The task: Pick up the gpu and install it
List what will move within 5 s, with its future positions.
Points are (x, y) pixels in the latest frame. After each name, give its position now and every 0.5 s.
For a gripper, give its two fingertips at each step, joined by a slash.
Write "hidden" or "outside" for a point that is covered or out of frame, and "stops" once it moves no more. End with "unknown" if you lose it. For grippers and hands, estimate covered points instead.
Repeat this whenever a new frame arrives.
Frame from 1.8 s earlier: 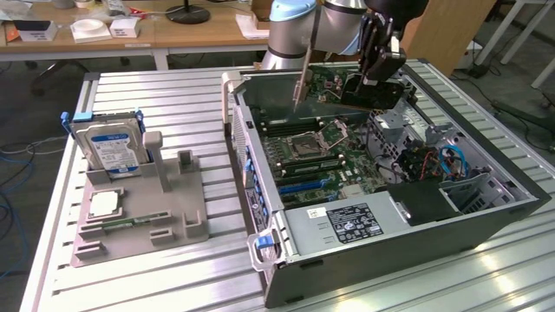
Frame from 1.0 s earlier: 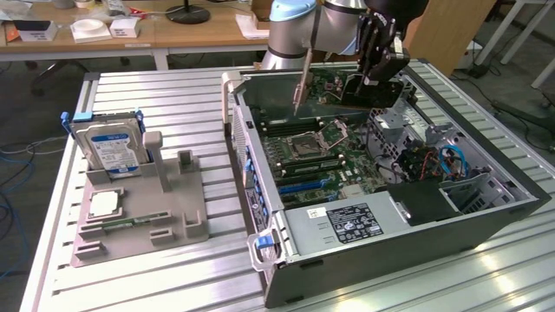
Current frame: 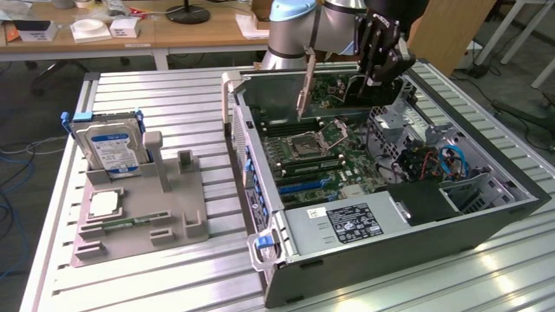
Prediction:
graphics card: (349, 91) (349, 92) (349, 93) (349, 94) (348, 95) (346, 96) (343, 98) (340, 102) (338, 105) (336, 109) (333, 112)
gripper: (359, 91)/(363, 98) (359, 91)/(363, 98) (358, 93)/(363, 100) (358, 93)/(362, 100) (357, 94)/(362, 100) (357, 95)/(362, 101) (353, 96)/(358, 102) (349, 98)/(354, 105) (347, 103)/(352, 110) (346, 106)/(351, 112) (343, 109)/(348, 116)

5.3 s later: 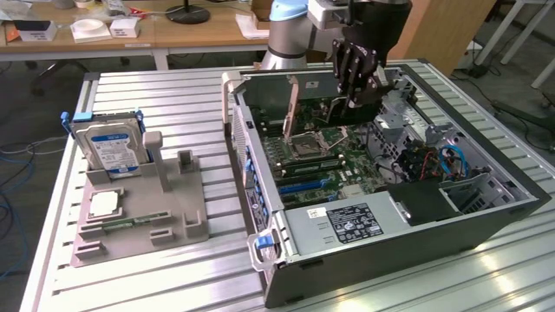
graphics card: (331, 114) (329, 116) (326, 119) (324, 123) (322, 127) (321, 130) (318, 131) (317, 134) (317, 136) (317, 139) (316, 143)
gripper: (341, 112)/(345, 118) (337, 114)/(341, 121) (335, 116)/(339, 123) (334, 119)/(338, 126) (332, 124)/(336, 130) (331, 127)/(335, 134) (327, 129)/(331, 136) (326, 131)/(330, 138) (326, 133)/(330, 140) (327, 136)/(330, 143) (326, 139)/(329, 146)

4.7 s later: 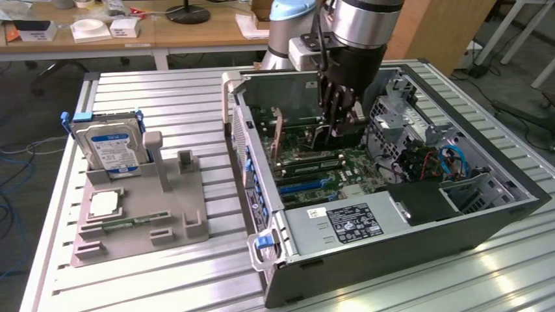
graphics card: (317, 140) (316, 144) (314, 147) (313, 150) (312, 153) (311, 155) (311, 158) (310, 160) (310, 163) (309, 165) (308, 168)
gripper: (326, 137)/(330, 144) (325, 141)/(329, 148) (323, 144)/(327, 151) (322, 147)/(326, 154) (319, 149)/(323, 156) (319, 152)/(322, 159) (318, 155)/(322, 162) (319, 158)/(322, 165) (318, 161)/(322, 168) (317, 163)/(320, 170) (316, 165)/(319, 172)

